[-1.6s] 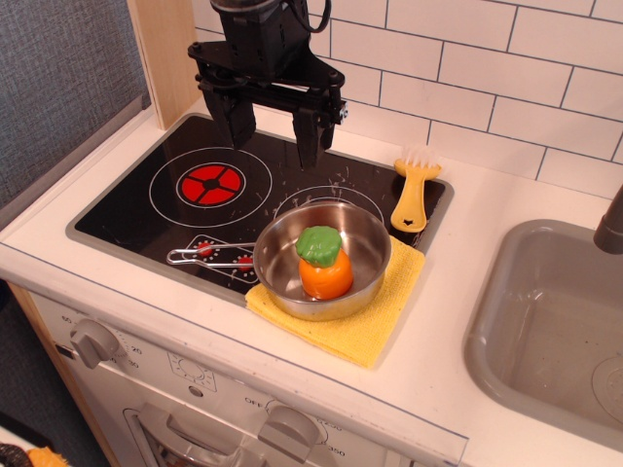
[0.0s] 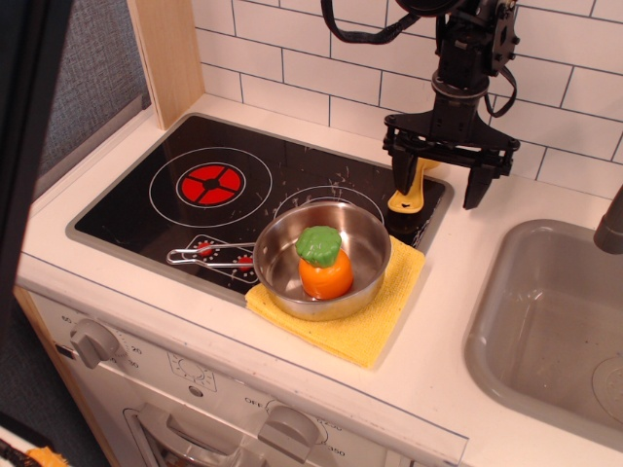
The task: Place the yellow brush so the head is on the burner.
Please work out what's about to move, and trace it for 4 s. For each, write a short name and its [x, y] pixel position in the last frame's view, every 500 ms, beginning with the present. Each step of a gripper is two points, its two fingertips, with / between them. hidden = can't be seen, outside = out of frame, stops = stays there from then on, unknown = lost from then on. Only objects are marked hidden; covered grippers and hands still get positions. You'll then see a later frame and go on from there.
yellow brush: [413, 175] [393, 176] [393, 174] [392, 173] [384, 169] [364, 170] [275, 155] [199, 149] [172, 184]
black robot gripper: [403, 193]/[470, 207] [378, 189]/[443, 204] [363, 155]/[431, 166] [358, 171]/[418, 183] [367, 181]/[401, 188] [347, 180]/[378, 187] [256, 163]/[288, 169] [178, 155]/[209, 160] [151, 186]/[176, 194]

